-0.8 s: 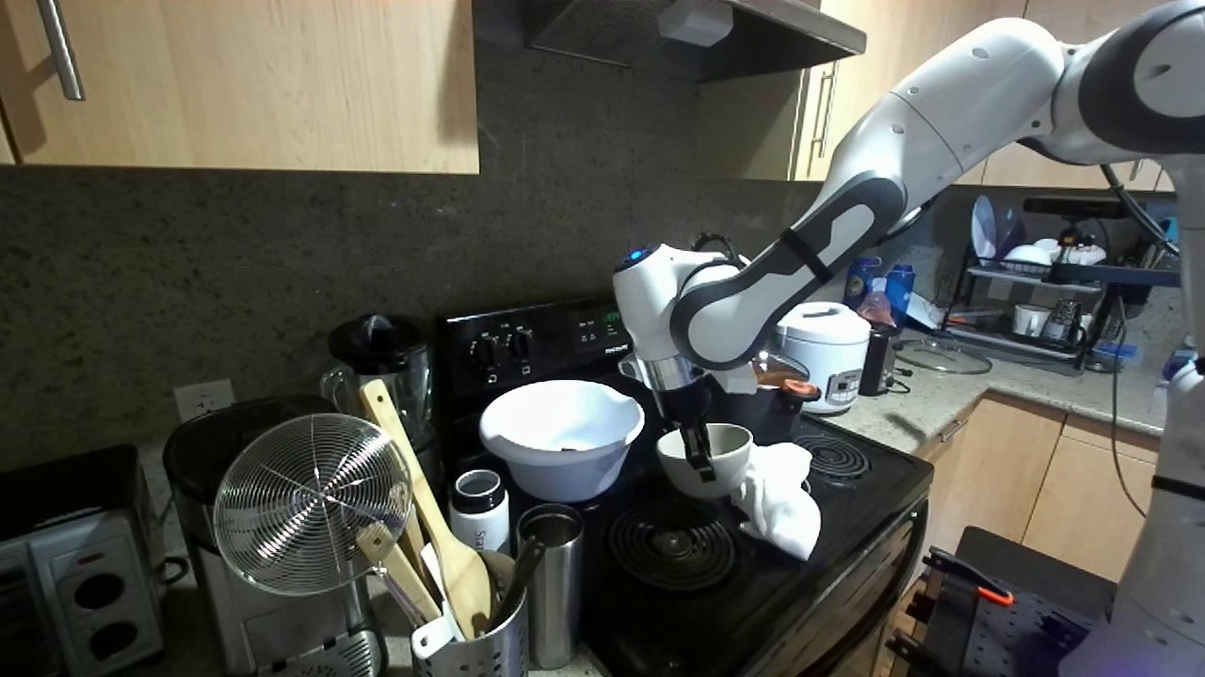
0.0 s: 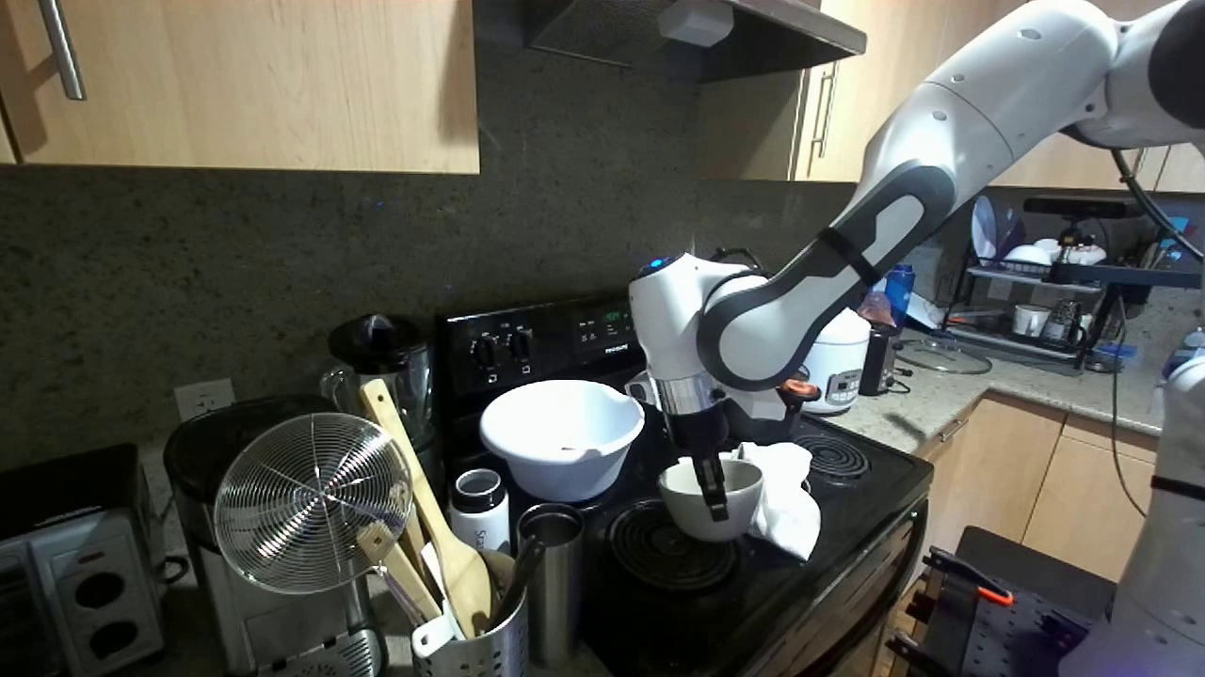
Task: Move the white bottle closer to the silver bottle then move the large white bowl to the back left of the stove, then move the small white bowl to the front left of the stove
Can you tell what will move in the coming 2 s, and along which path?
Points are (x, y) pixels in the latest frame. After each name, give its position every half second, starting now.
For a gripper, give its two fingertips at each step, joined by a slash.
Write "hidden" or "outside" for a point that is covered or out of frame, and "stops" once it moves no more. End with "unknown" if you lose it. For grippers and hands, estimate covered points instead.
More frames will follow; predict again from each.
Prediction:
small white bowl: (710, 496) (698, 505) (687, 517) stops
gripper: (718, 512)/(719, 517) (693, 523)/(694, 528) (697, 532)/(698, 541) (689, 506)/(695, 544) (688, 449)/(687, 490)

